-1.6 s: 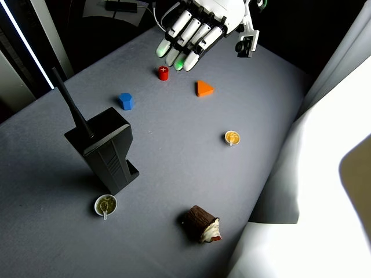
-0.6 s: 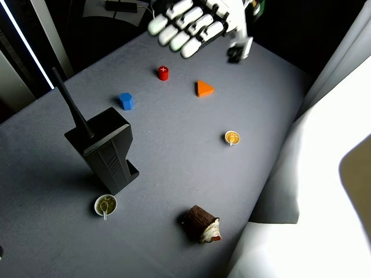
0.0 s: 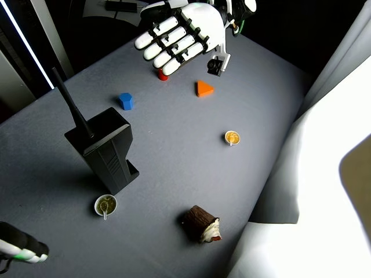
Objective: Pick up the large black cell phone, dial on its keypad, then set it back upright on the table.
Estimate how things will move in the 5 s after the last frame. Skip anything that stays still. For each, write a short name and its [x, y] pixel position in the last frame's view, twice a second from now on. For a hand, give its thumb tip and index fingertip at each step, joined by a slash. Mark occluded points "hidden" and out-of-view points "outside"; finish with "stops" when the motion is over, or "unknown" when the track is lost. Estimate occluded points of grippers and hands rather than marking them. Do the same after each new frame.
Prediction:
left robot hand: [0, 174]/[45, 253] [31, 154]/[72, 240] [62, 134]/[98, 228] [74, 119]/[112, 219] [75, 111]/[116, 213] [79, 105]/[124, 204] [84, 100]/[130, 197] [89, 96]/[137, 190] [95, 105]/[141, 176] [101, 117]/[141, 156] [101, 111]/[133, 134]
right robot hand: [142, 13]/[137, 45] [140, 11]/[131, 41] [138, 8]/[126, 37] [135, 21]/[122, 51] [150, 47]/[150, 83] [163, 53]/[170, 89] [159, 50]/[163, 87] [156, 48]/[157, 84] [154, 47]/[153, 83] stops

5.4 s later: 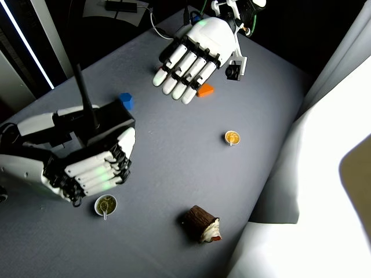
large black cell phone: [107, 143] [106, 133] [111, 127] [116, 117] [117, 111] [115, 114] [114, 113] [113, 114] [112, 116] [111, 118] [113, 119]
left robot hand: [99, 109]/[133, 129] [97, 99]/[135, 116] [98, 92]/[141, 106] [96, 80]/[146, 90] [94, 72]/[147, 82] [94, 73]/[146, 84] [94, 72]/[146, 82] [94, 71]/[145, 82] [94, 72]/[144, 83] stops
right robot hand: [161, 59]/[155, 83] [185, 68]/[161, 92] [182, 72]/[152, 95] [175, 82]/[144, 106] [175, 93]/[145, 123] [166, 93]/[138, 117] [188, 94]/[165, 125] [183, 93]/[160, 123] [171, 91]/[148, 118] [162, 87]/[138, 110] [163, 74]/[138, 90]

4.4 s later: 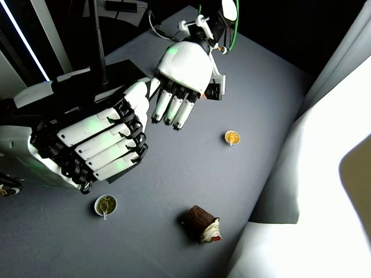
large black cell phone: [111, 118] [112, 119] [114, 120] [117, 123] [114, 143] [113, 148] [113, 152] [115, 152] [117, 151] [120, 149] [116, 147]
left robot hand: [94, 72]/[144, 83] [94, 74]/[143, 83] [93, 76]/[142, 82] [93, 82]/[143, 86] [102, 98]/[139, 116] [104, 107]/[137, 127] [106, 115]/[137, 135] [108, 115]/[139, 134] [112, 115]/[142, 134] [115, 114]/[146, 132] [111, 112]/[141, 128]
right robot hand: [162, 90]/[138, 114] [162, 77]/[138, 94] [163, 64]/[137, 75] [136, 47]/[152, 108] [159, 56]/[171, 124] [166, 42]/[180, 118] [172, 49]/[184, 118] [171, 54]/[183, 117] [173, 56]/[183, 117] [172, 59]/[183, 116] [174, 57]/[186, 117]

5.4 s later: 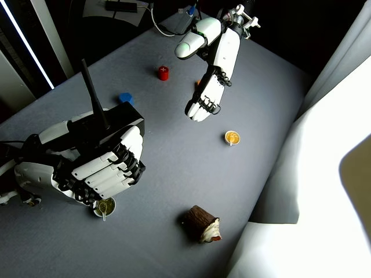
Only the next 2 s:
left robot hand: [108, 112]/[137, 128] [107, 112]/[137, 128] [99, 109]/[141, 146] [68, 98]/[142, 177] [41, 89]/[136, 184]

